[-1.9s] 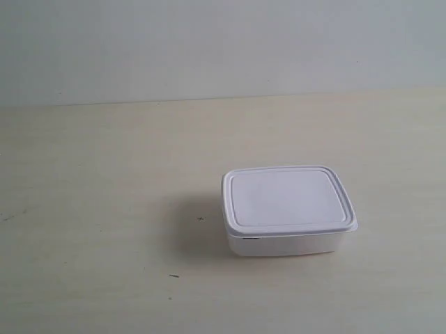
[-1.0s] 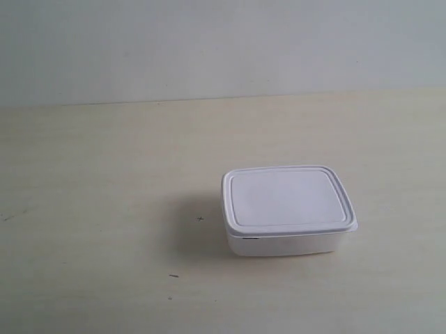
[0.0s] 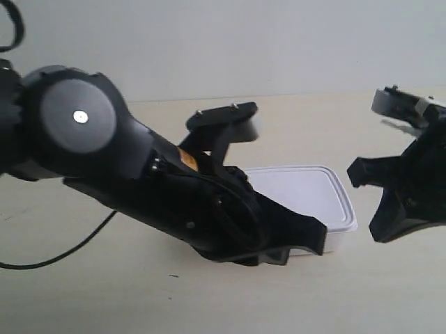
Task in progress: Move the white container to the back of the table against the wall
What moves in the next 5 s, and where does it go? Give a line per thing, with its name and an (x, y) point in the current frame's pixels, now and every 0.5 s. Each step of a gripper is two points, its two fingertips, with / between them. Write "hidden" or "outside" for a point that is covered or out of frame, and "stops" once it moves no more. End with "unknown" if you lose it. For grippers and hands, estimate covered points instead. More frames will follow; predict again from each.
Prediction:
white lidded plastic container: (288, 210) (288, 210) (288, 210) (285, 204) (278, 188) (270, 163) (262, 140) (255, 119) (251, 112) (249, 108) (246, 104)
robot's left gripper: (287, 258)/(288, 258) (303, 298)/(305, 298) (298, 289)/(299, 289) (284, 267)/(285, 267) (271, 234)/(272, 234) (262, 194)/(263, 194) (249, 160)/(250, 160) (239, 139)/(240, 139) (240, 131)/(241, 131) (241, 126)/(242, 126) (241, 123)/(242, 123)
robot's right gripper: (372, 237)/(373, 237) (361, 266)/(361, 266) (350, 261)/(350, 261) (346, 249)/(347, 249) (336, 234)/(336, 234) (315, 195)/(315, 195) (294, 157)/(294, 157) (274, 144)/(274, 144) (265, 133)/(265, 133) (262, 124)/(262, 124) (259, 121)/(260, 121)

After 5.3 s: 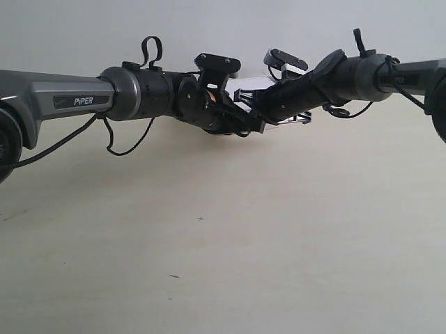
robot's left gripper: (240, 126)/(241, 126) (240, 126)/(241, 127) (235, 124)/(236, 125) (235, 123)/(235, 123) (232, 113)/(233, 113) (198, 70)/(199, 71) outside outside outside outside outside
robot's right gripper: (251, 119)/(251, 119) (246, 120)/(246, 121) (248, 114)/(248, 114) (242, 122)/(243, 122) (252, 120)/(252, 120) (289, 72)/(289, 72) (401, 118)/(402, 118) outside outside outside outside

